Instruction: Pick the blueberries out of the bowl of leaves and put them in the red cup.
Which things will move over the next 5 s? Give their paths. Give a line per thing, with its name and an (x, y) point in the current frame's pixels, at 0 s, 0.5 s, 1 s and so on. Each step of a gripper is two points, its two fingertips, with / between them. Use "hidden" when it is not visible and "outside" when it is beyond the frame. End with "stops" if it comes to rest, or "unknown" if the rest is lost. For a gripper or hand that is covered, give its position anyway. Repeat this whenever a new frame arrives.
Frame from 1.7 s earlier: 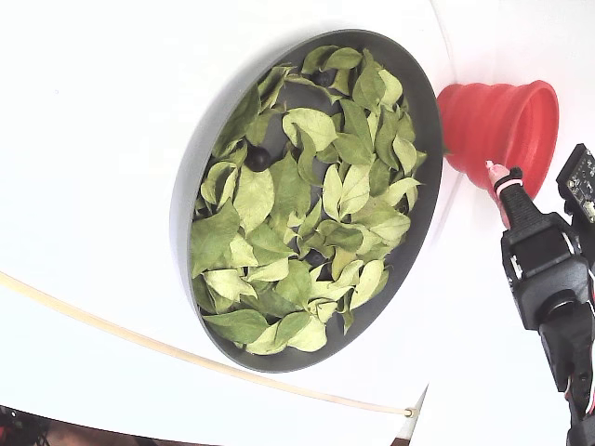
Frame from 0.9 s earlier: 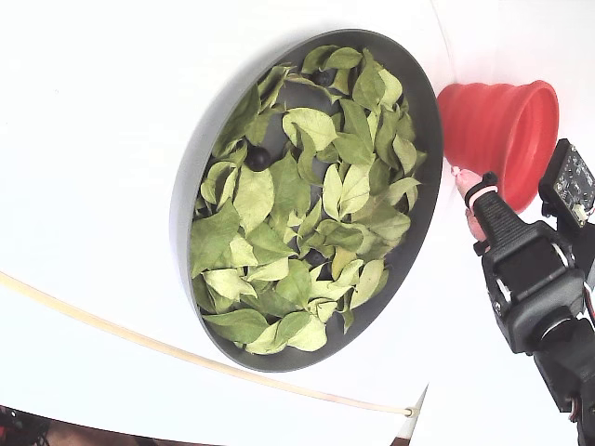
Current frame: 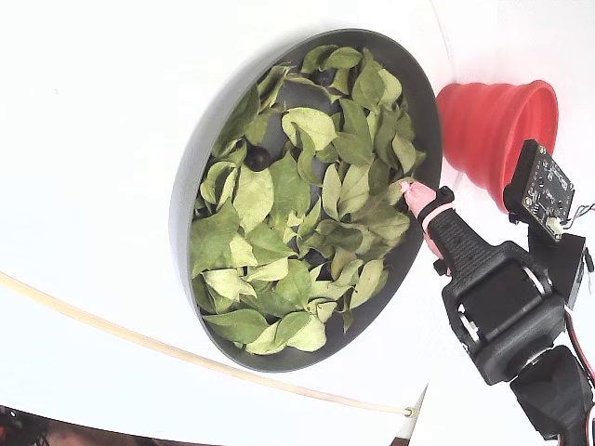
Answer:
gripper: (425, 213)/(417, 199) (403, 227)/(394, 214) (377, 216)/(368, 203) (337, 215)/(326, 203) (304, 217)/(292, 205) (294, 197)/(283, 184) (289, 184)/(278, 170) (286, 170)/(275, 156) (274, 170)/(265, 158) (276, 166)/(271, 160) (277, 169)/(273, 164)

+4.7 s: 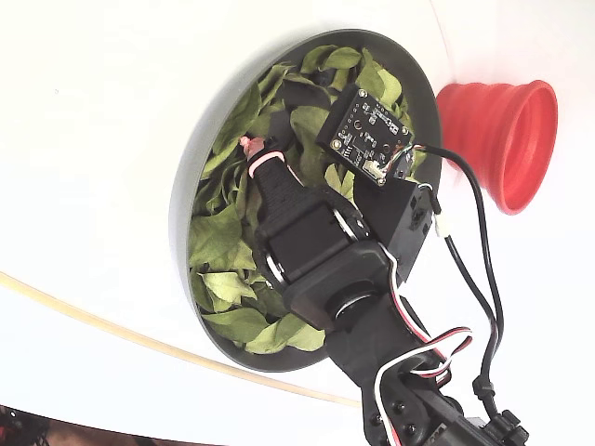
gripper: (277, 167)/(274, 162) (283, 174)/(280, 170) (314, 174)/(311, 170) (359, 186)/(357, 182) (390, 206)/(387, 202) (426, 217)/(424, 213) (480, 221)/(478, 216) (534, 216)/(533, 212) (536, 207)/(535, 203) (540, 200)/(539, 195) (541, 193)/(540, 188)

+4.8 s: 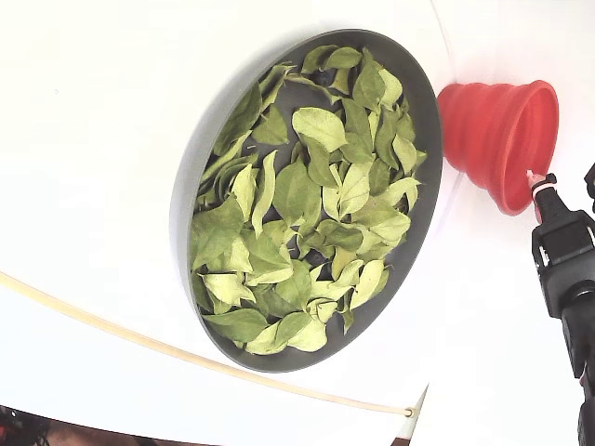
gripper: (542, 195)/(541, 190) (535, 185)/(534, 181) (534, 182)/(531, 170) (533, 190)/(530, 178) (541, 205)/(538, 193) (520, 223)/(517, 212) (493, 242)/(489, 231) (448, 266)/(443, 257) (405, 284)/(399, 275) (365, 301)/(357, 293) (345, 295)/(338, 288)

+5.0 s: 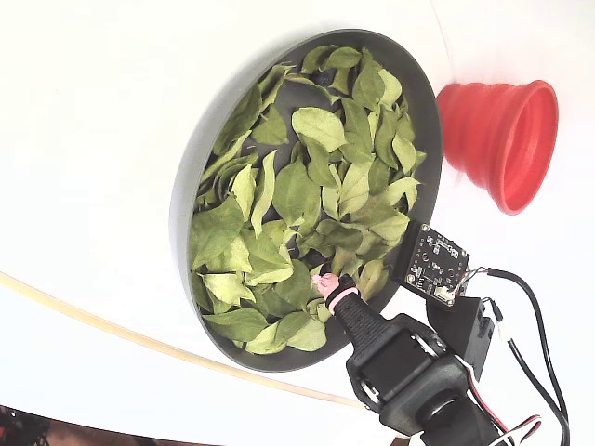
gripper: (345, 295)/(338, 288) (333, 287)/(326, 280) (331, 279)/(324, 272) (331, 271)/(324, 264) (333, 264)/(327, 256) (324, 263)/(318, 256) (321, 263)/(318, 259) (324, 265)/(323, 263) (347, 260)/(345, 258) (368, 267)/(366, 265) (420, 259)/(419, 257)

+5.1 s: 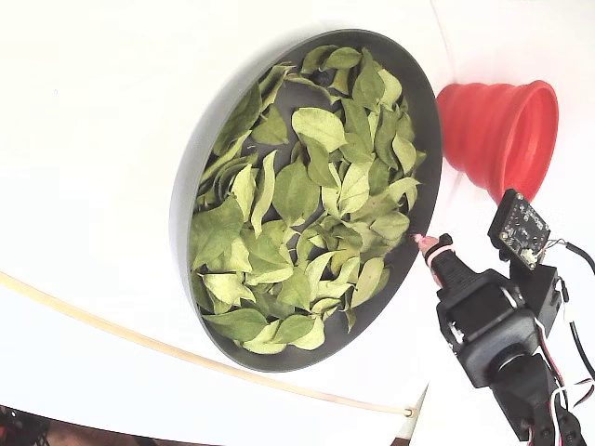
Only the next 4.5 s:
gripper: (434, 255)/(433, 252) (474, 237)/(473, 235) (533, 219)/(533, 217) (538, 212)/(537, 209) (543, 197)/(543, 194) (546, 184)/(545, 181) (542, 176)/(541, 169) (537, 177)/(534, 166) (545, 188)/(544, 177) (539, 196)/(538, 185)

